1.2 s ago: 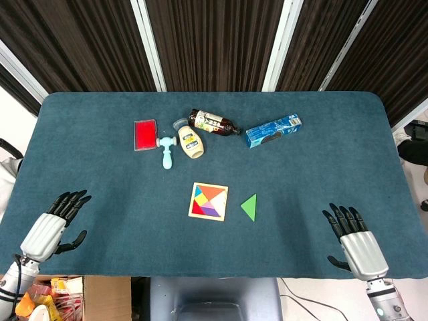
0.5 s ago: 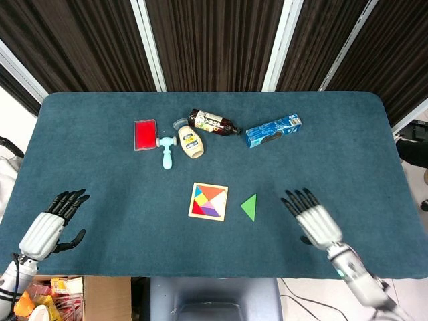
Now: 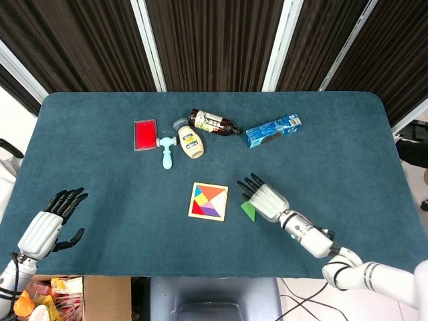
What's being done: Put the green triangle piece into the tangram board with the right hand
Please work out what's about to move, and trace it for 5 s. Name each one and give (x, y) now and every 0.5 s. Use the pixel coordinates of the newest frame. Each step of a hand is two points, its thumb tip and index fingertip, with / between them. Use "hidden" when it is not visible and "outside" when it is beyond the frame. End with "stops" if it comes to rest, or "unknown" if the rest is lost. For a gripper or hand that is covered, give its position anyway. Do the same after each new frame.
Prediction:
green triangle piece: (250, 207) (250, 207) (250, 207) (244, 204) (227, 196) hidden hidden hidden hidden hidden hidden
right robot hand: (243, 195)/(237, 182) (238, 199)/(231, 185) (239, 198)/(232, 183) (234, 194)/(225, 177) (217, 185)/(208, 167) (208, 188)/(200, 171) (204, 190)/(196, 174) (203, 193)/(195, 177) (203, 193)/(195, 177) (203, 196)/(195, 181) (204, 206)/(195, 190)

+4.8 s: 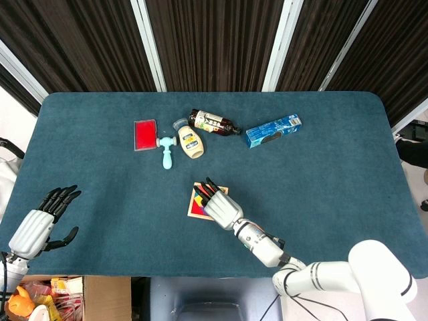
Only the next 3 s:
right robot hand: (203, 203)/(194, 187) (206, 211)/(198, 197) (209, 212)/(201, 197) (212, 200)/(207, 185) (214, 198)/(210, 184) (222, 199)/(216, 188) (309, 235)/(309, 197)

